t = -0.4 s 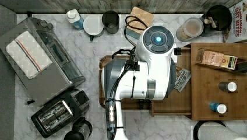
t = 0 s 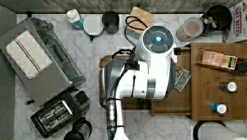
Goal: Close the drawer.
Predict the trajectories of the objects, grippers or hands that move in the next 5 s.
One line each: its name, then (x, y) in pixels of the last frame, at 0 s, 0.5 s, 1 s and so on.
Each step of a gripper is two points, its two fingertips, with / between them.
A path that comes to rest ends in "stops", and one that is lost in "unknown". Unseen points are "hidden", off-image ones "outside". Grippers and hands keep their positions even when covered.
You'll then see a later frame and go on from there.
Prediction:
wooden drawer with black handle: (171, 81) (171, 81) (171, 81) (171, 81) (171, 81) (171, 81) (171, 81) (176, 81) (188, 81) (202, 81) (205, 81)
gripper: (144, 65)/(141, 62) (143, 62)/(140, 60) (137, 67)/(133, 67) (131, 75)/(128, 75) (130, 76)/(127, 76) (132, 80)/(129, 80) (137, 78)/(134, 79) (143, 78)/(140, 79) (155, 78)/(152, 78) (174, 78)/(171, 79) (179, 77)/(176, 78)

